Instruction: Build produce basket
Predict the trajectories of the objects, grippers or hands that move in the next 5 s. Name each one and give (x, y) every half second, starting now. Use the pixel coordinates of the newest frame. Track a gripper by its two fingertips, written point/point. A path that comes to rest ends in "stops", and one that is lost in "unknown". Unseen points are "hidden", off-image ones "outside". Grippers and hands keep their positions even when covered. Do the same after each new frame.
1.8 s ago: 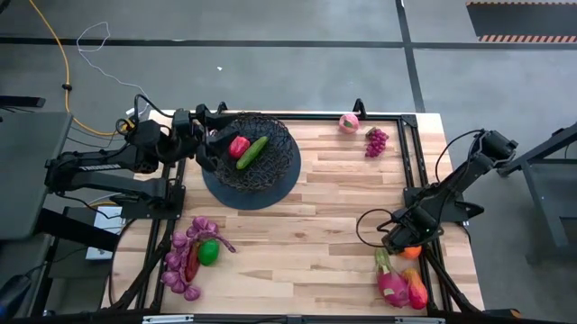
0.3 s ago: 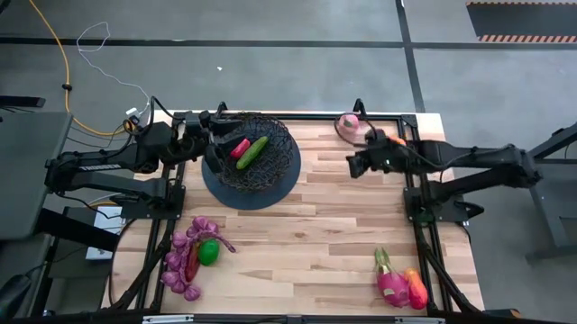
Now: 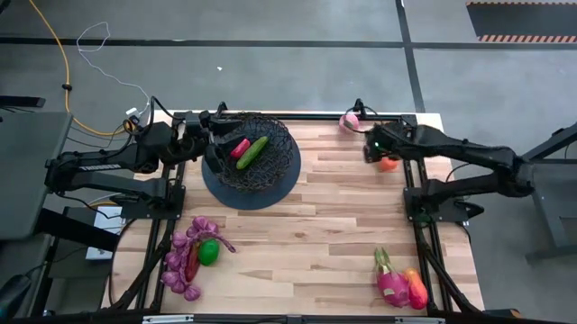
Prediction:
orange: (387, 161) (383, 164) (379, 175) (379, 174) (380, 174) (380, 174) (380, 174) (377, 173) (370, 171) (364, 163) (361, 161)
robot's left gripper: (242, 123)/(245, 136) (242, 123)/(245, 136) (242, 123)/(246, 136) (242, 123)/(246, 136) (242, 123)/(246, 136) (242, 124)/(246, 136) (242, 124)/(246, 137) (246, 126)/(250, 139) (252, 130)/(256, 143) stops
robot's right gripper: (376, 151)/(394, 148) (375, 155)/(393, 152) (372, 167)/(388, 160) (373, 169)/(390, 162) (373, 168)/(390, 162) (373, 172)/(390, 165) (374, 173)/(394, 164) (376, 188)/(396, 182) (367, 179)/(386, 172) (358, 169)/(377, 164) (352, 163)/(372, 160)

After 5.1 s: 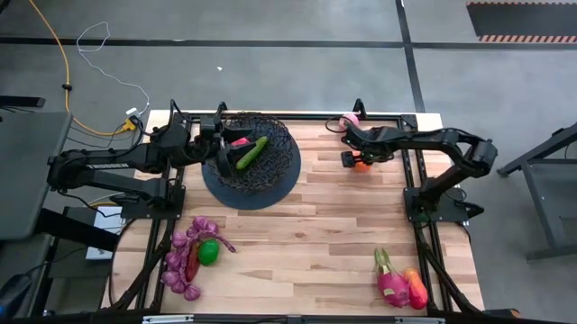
orange: (361, 161) (346, 148) (332, 135) (322, 129) (286, 141) (270, 146) (263, 148) (265, 151) (267, 159) stops
robot's left gripper: (252, 132)/(256, 145) (252, 132)/(256, 145) (238, 124)/(240, 138) stops
robot's right gripper: (352, 163)/(371, 160) (352, 162)/(371, 160) (329, 131)/(341, 125) (316, 137)/(321, 125) (278, 146)/(286, 134) (254, 161)/(261, 146) (259, 156)/(269, 141) (259, 157)/(270, 141) (264, 145)/(275, 128) (303, 153)/(312, 134) (321, 154)/(328, 138)

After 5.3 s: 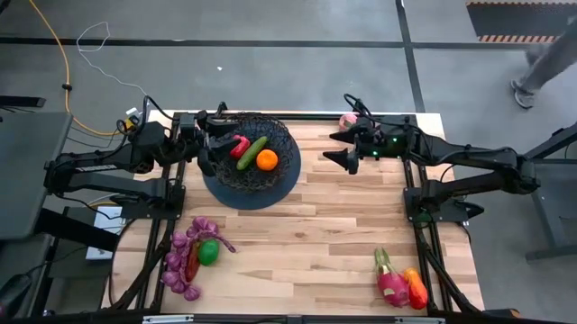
green lime: (208, 252) (208, 252) (208, 252) (208, 252) (208, 252) (208, 252) (208, 252) hidden (243, 146) (239, 147) (236, 149)
robot's left gripper: (239, 126)/(241, 140) (244, 155)/(247, 165) (210, 228)/(221, 236) (201, 249)/(214, 258) (201, 245)/(215, 253) (200, 247)/(214, 255) (201, 248)/(215, 256) (205, 244)/(214, 252) (234, 155)/(240, 163) (240, 135)/(244, 145) (246, 148)/(249, 156)

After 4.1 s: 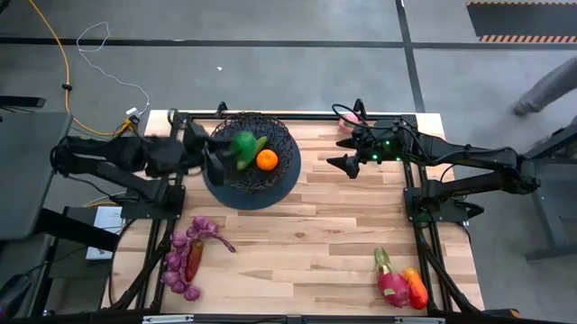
green lime: (243, 146) (239, 148) (235, 150) (232, 154) (234, 165) stops
robot's left gripper: (235, 143)/(241, 151) (243, 141)/(247, 151) (243, 146)/(247, 154) (224, 150)/(232, 154) (224, 154)/(235, 159) (247, 137)/(256, 147) (249, 142)/(249, 156) stops
robot's right gripper: (327, 160)/(336, 145) (326, 157)/(334, 142) (325, 156)/(334, 141) (325, 155)/(335, 140) (326, 155)/(335, 140) (325, 155)/(335, 140) (324, 153)/(333, 137) (323, 153)/(330, 137) (325, 163)/(330, 153) (378, 245)/(398, 237) (382, 276)/(407, 270)

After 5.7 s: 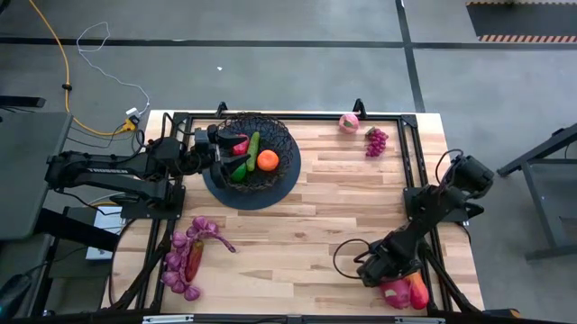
pink dragon fruit: (392, 284) (397, 285) (350, 228) (303, 163) (297, 147) (279, 137) (270, 132) (268, 136) stops
robot's left gripper: (247, 140)/(250, 156) (247, 138)/(250, 154) (247, 138)/(250, 154) (248, 143)/(250, 156) (247, 140)/(250, 154) (244, 135)/(243, 149) stops
robot's right gripper: (379, 285)/(403, 277) (384, 288)/(402, 278) (357, 247)/(366, 235) (297, 171)/(302, 160) (293, 153)/(295, 141) (279, 146)/(283, 132) (257, 134)/(262, 121) (260, 140)/(266, 129) (260, 145)/(267, 129) (261, 136)/(267, 119) (301, 149)/(308, 133)

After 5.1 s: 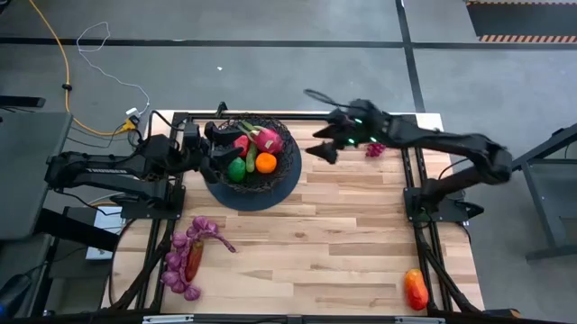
pink peach: hidden (349, 123) (349, 123) (349, 123) (349, 123) (348, 123) (346, 123) (344, 122) (343, 120) (333, 122) (301, 139)
robot's right gripper: (306, 150)/(313, 136) (320, 143)/(324, 129) (323, 131)/(335, 123) (341, 116)/(360, 113) (340, 122)/(359, 116) (339, 123)/(358, 119) (337, 129)/(355, 127) (332, 124)/(351, 124) (332, 127)/(349, 126) (331, 123)/(346, 117) (296, 149)/(300, 133)

